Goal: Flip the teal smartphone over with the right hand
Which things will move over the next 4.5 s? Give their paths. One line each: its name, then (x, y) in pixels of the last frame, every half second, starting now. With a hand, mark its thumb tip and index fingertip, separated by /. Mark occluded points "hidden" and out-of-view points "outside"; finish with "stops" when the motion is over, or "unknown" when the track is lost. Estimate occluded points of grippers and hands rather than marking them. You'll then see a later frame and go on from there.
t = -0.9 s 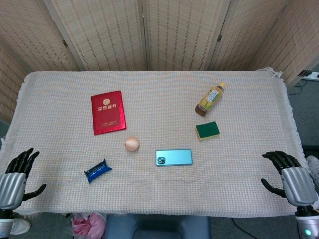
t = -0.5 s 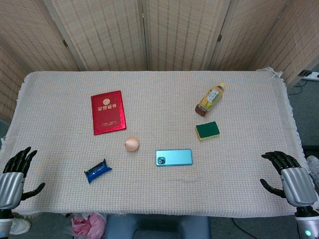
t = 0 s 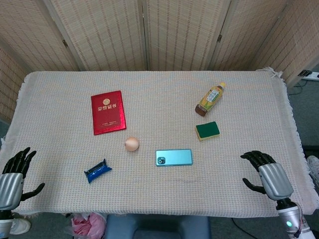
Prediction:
teal smartphone: (174, 157) (174, 157) (174, 157) (173, 157) (173, 157) (172, 157) (174, 155) (176, 149) (174, 145) (174, 145)
left robot hand: (44, 184)/(35, 151) (41, 186)/(32, 153) (38, 187)/(29, 154) (36, 187)/(27, 154) (35, 187)/(26, 154) (34, 186)/(25, 154) (33, 186)/(23, 154) (33, 186)/(24, 154) (35, 185)/(26, 153) (40, 184)/(31, 151)
right robot hand: (243, 179)/(241, 156) (206, 173)/(200, 153) (186, 170)/(179, 152) (180, 170)/(173, 151) (178, 168)/(170, 151) (177, 165)/(170, 150) (180, 160)/(174, 151) (182, 149)/(176, 142) (192, 147)/(185, 131) (218, 150)/(214, 130)

